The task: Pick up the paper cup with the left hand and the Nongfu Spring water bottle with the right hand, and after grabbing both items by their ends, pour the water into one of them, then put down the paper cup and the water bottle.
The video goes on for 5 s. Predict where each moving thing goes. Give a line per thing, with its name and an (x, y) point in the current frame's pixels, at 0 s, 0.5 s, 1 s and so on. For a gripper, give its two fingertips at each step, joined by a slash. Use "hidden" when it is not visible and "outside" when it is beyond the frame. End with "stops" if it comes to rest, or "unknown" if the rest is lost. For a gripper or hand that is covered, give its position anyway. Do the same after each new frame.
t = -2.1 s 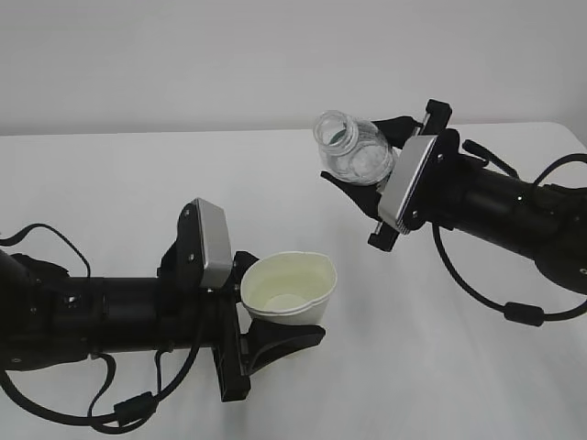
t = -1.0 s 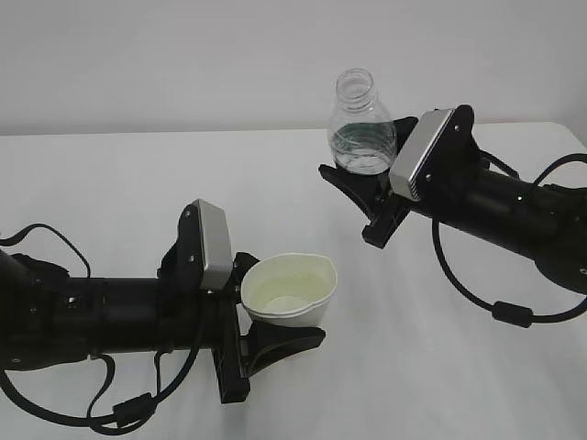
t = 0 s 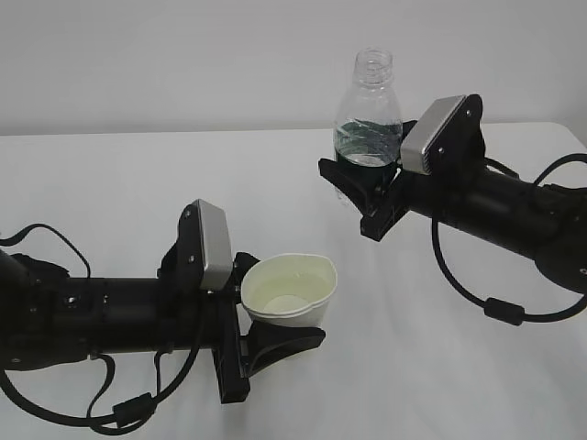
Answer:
clear water bottle with green label: (368, 135) (370, 133) (388, 115) (414, 100) (442, 95) (458, 99) (484, 98) (511, 97) (538, 95) (527, 103) (510, 127)
robot's right gripper: (327, 166)/(351, 137) (328, 162)/(353, 137) (346, 141)/(375, 120) (376, 124)/(410, 106) (405, 115)/(442, 101) (425, 119)/(464, 105) (451, 117)/(492, 105) (479, 115)/(520, 104) (509, 113)/(551, 103) (490, 116)/(529, 109) (470, 152)/(506, 146)

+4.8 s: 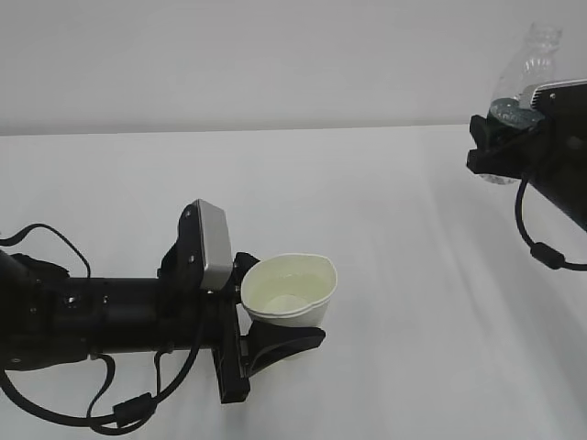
white paper cup: (288, 303) (288, 303) (288, 303) (287, 299) (281, 281) (266, 250) (252, 231) (234, 216) (198, 199) (157, 187) (115, 178)
clear water bottle with green label: (517, 109) (499, 156) (493, 159) (490, 157) (490, 152) stops
robot's left gripper: (301, 287)/(314, 326) (301, 287)/(314, 326) (301, 287)/(314, 326) (300, 284)/(314, 323) (293, 269)/(310, 304) (273, 239)/(296, 264) (255, 220)/(280, 241) (235, 206)/(263, 223) (193, 192)/(222, 205) (154, 183)/(184, 193) (110, 176)/(142, 184)
robot's right gripper: (477, 131)/(515, 124) (461, 175)/(496, 169) (457, 186)/(491, 179) (456, 171)/(490, 163) (456, 166)/(490, 158) stops

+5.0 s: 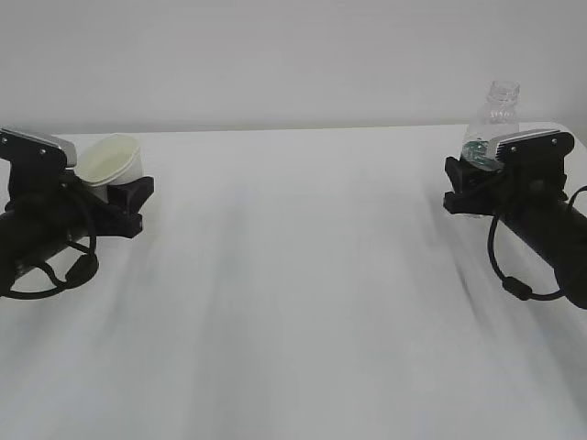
white paper cup: (115, 178) (80, 173) (45, 168) (35, 173) (45, 204) (49, 217) (49, 218) (50, 219) (50, 221) stops
robot's left gripper: (110, 176)/(142, 184) (72, 172)/(105, 177) (27, 168)/(62, 171) (27, 174)/(62, 176) (42, 214)/(75, 216) (40, 215)/(73, 217) (40, 214)/(73, 216) (35, 210)/(77, 212) (36, 215)/(78, 217) (29, 229)/(73, 231) (27, 234)/(76, 237)

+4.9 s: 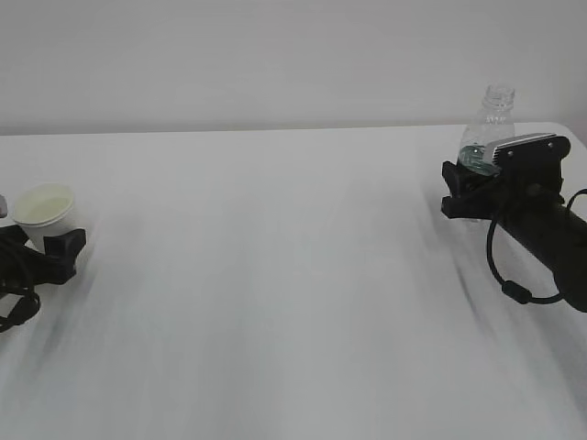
clear water bottle with green label: (484, 157) (484, 157) (484, 157) (483, 162) (482, 169) (481, 174) (481, 176) (481, 177) (476, 179) stops
robot's left gripper: (28, 233)/(75, 237) (15, 236)/(67, 239) (1, 240)/(55, 245) (38, 235)/(84, 244) (53, 240)/(95, 251) (54, 240)/(95, 251) (54, 240)/(95, 251) (53, 240)/(94, 250) (52, 239)/(93, 249) (43, 237)/(85, 244) (6, 230)/(54, 232)
robot's right gripper: (451, 170)/(484, 162) (451, 170)/(484, 162) (451, 170)/(484, 162) (450, 171)/(483, 163) (450, 188)/(482, 181) (447, 189)/(485, 180) (446, 185)/(492, 174) (453, 184)/(502, 173) (459, 190)/(509, 177) (476, 177)/(529, 164) (492, 164)/(546, 152)

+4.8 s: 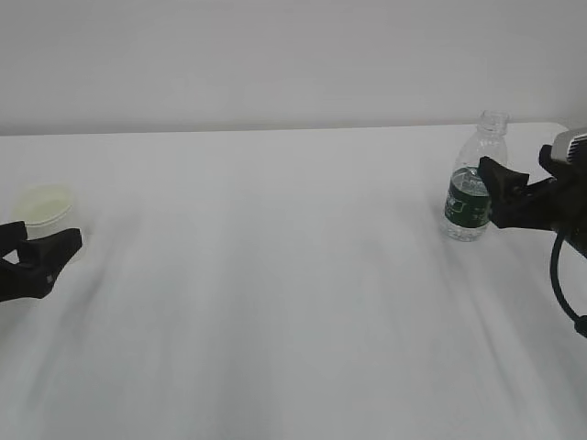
robot's left gripper: (23, 233)/(69, 236) outside/(42, 226) outside/(7, 170) outside outside outside outside stops
robot's right gripper: (487, 167)/(541, 155) (496, 169)/(550, 158) (521, 133)/(580, 122) (543, 107)/outside (570, 87)/outside outside outside outside outside outside outside

